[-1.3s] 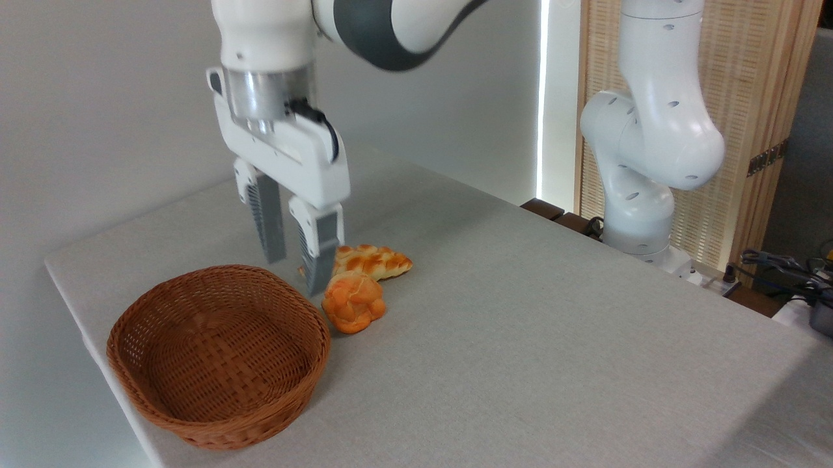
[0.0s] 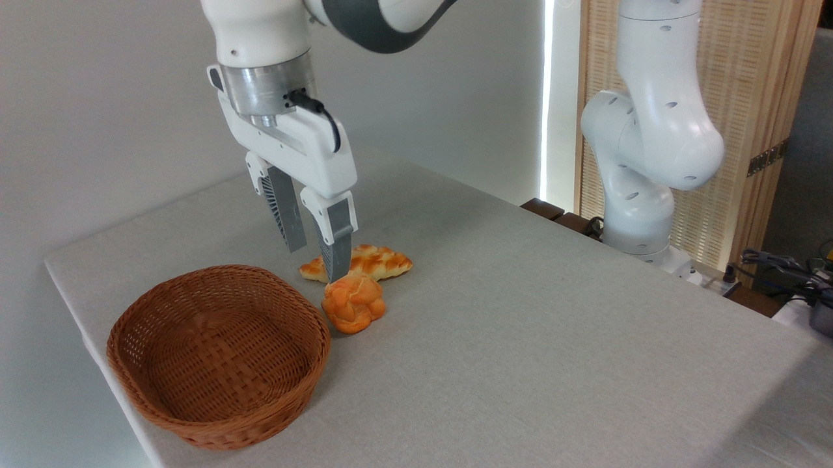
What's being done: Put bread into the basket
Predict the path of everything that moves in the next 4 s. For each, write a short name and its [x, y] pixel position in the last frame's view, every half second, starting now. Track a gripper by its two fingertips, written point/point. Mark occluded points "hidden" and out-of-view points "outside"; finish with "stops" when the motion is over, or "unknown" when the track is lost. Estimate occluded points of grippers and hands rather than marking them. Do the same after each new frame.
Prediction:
round orange bread roll: [353, 302] [353, 302] [353, 302] [353, 299] [317, 307] [282, 315] [246, 324] stops
white gripper with gray fingers: [295, 250]/[336, 281] [321, 273]/[353, 303] [332, 287]/[361, 315] [332, 286]/[358, 311] [298, 288]/[323, 312] [265, 290]/[288, 314] [232, 292]/[252, 316] [253, 261]/[284, 289] [271, 237]/[310, 268]

